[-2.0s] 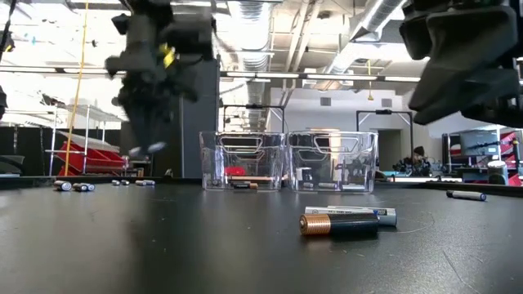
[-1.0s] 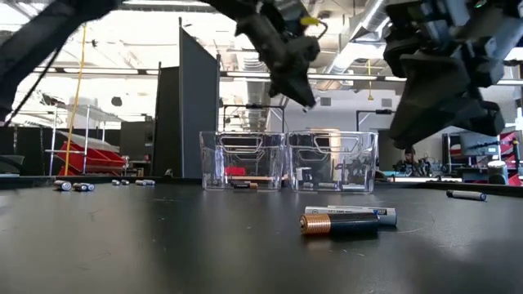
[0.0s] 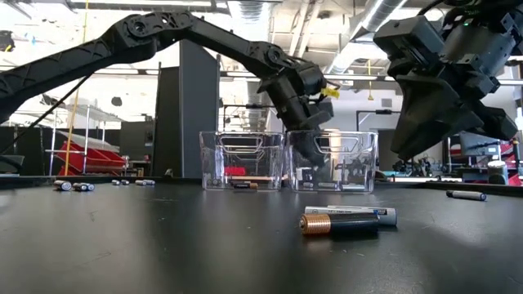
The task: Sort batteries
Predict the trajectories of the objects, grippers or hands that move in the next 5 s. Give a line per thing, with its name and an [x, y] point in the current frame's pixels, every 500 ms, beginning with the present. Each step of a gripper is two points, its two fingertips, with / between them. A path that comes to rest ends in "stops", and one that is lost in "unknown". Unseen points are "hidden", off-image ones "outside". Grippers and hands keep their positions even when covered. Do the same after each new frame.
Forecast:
silver battery: [317, 167] [324, 173] [330, 180] [337, 186] [342, 186] stops
left gripper: [322, 165]/[315, 165] [306, 113]/[297, 111] [290, 61]/[279, 57] [274, 9]/[261, 2] [238, 7]/[223, 6] [221, 16]/[216, 30] [214, 22]/[213, 38] [208, 24]/[209, 41] [191, 15]/[198, 38] [177, 10]/[170, 16] [330, 67]/[303, 109]
right gripper: [392, 150]/[402, 158] [408, 144]/[418, 154] [424, 138]/[434, 149] [440, 132]/[449, 144] [455, 133]/[462, 146] [444, 131]/[451, 137] [422, 123]/[427, 131] [405, 118]/[409, 130] [425, 135]/[428, 146] [487, 86]/[507, 92] outside

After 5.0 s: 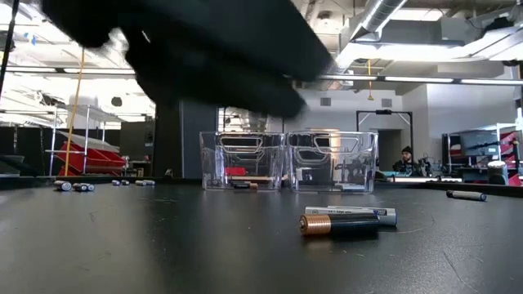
black and copper battery: [339, 224] [339, 224] [339, 224] [345, 224] [344, 224] [342, 223] [349, 223] [358, 172] [331, 80] [269, 77] [250, 128]
left gripper: [330, 67]/[303, 109] [353, 154]/[317, 164] [325, 202]/[311, 191] [341, 244]/[324, 228] [352, 240]/[337, 228] [344, 234]/[336, 227] [351, 233]/[343, 227] [363, 178]/[354, 175] [338, 80]/[329, 81] [275, 76]/[268, 76] [257, 126]/[251, 126]

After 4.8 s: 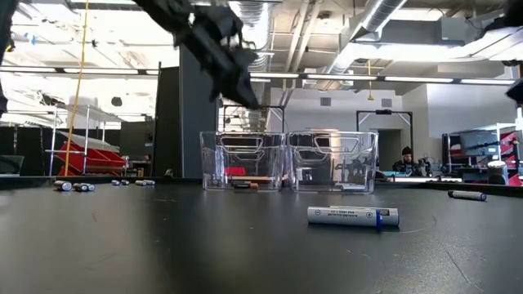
black and copper battery: [252, 109] [248, 156] [250, 167] [246, 177] [243, 185] [243, 185] [243, 185] [243, 185] [243, 185] hidden hidden
left gripper: [258, 107]/[253, 107] [254, 155]/[248, 155] [256, 167]/[249, 167] [260, 137]/[253, 137] [261, 99]/[253, 101] [246, 30]/[238, 40] [260, 25]/[249, 40] [293, 63]/[278, 81] [299, 155]/[283, 161] [295, 208]/[280, 202] [321, 215]/[304, 209]
right gripper: [507, 93]/[519, 101] [450, 152]/[456, 156] [426, 153]/[431, 158] [427, 153]/[432, 158] [437, 151]/[443, 157] [483, 145]/[490, 152] [500, 128]/[511, 135] [498, 104]/[514, 112] [498, 95]/[516, 103] stops

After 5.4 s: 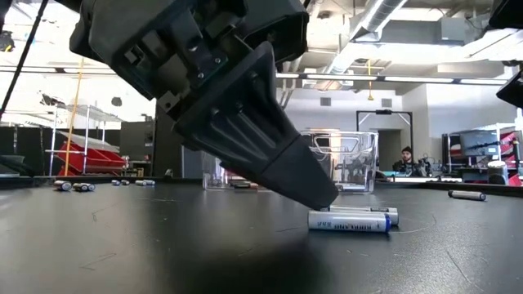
silver and blue battery: [349, 221] [351, 224] [348, 220] [345, 217] [344, 217] [340, 218] [339, 218] [338, 218] [339, 148] [331, 137] [322, 127]
left gripper: [335, 198]/[321, 206] [328, 203]/[341, 190] [334, 189]/[344, 178] [358, 185]/[338, 189] [377, 206]/[355, 205] [375, 226]/[362, 215] [376, 224]/[367, 218] [377, 224]/[368, 218] [366, 150]/[358, 150] [350, 138]/[343, 138] [334, 127]/[328, 127]
right gripper: [497, 95]/[515, 103] [496, 95]/[514, 103] [496, 95]/[514, 103] [497, 95]/[515, 103] [502, 94]/[519, 102] [502, 95]/[519, 103] [502, 95]/[519, 103] [502, 95]/[519, 103] [502, 95]/[519, 103] [459, 124]/[470, 131] [416, 154]/[422, 159]

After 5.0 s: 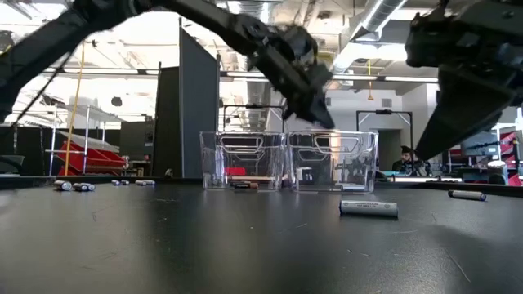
silver and blue battery: [322, 127] [322, 164] [319, 170] [317, 186] stops
left gripper: [334, 127]/[328, 127] [335, 167]/[329, 166] [331, 171]/[323, 169] [330, 162]/[322, 160] [325, 90]/[319, 91] [339, 49]/[329, 54] [337, 29]/[325, 38] [256, 12]/[244, 15] [191, 33]/[183, 36] [170, 52]/[165, 57] [171, 52]/[166, 57]
right gripper: [416, 154]/[422, 159] [412, 155]/[418, 162] [402, 151]/[408, 163] [401, 151]/[408, 163] [422, 154]/[427, 162] outside outside [463, 126]/[470, 131] [425, 122]/[430, 134] [390, 150]/[392, 159] [375, 201]/[372, 197]

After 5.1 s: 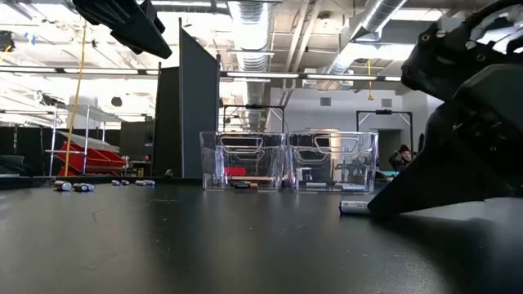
grey battery: [369, 209] [362, 207] [360, 207] [367, 141] [347, 87] [314, 76] [310, 124] [324, 160] [325, 167] [329, 187] [330, 189]
left gripper: [172, 52]/[167, 57] [177, 54]/[172, 59] [179, 54]/[174, 59] [187, 49]/[182, 53] [197, 61]/[192, 65] [212, 81]/[207, 85] [213, 89]/[208, 93] [212, 93]/[207, 96] stops
right gripper: [372, 212]/[369, 204] [355, 211]/[353, 204] [354, 210]/[351, 203] [365, 142]/[362, 137] [343, 89]/[340, 84] [309, 78]/[309, 75] [306, 126]/[311, 124] [322, 160]/[328, 160] [320, 162]/[329, 161] [319, 161]/[330, 159] [322, 153]/[331, 151]

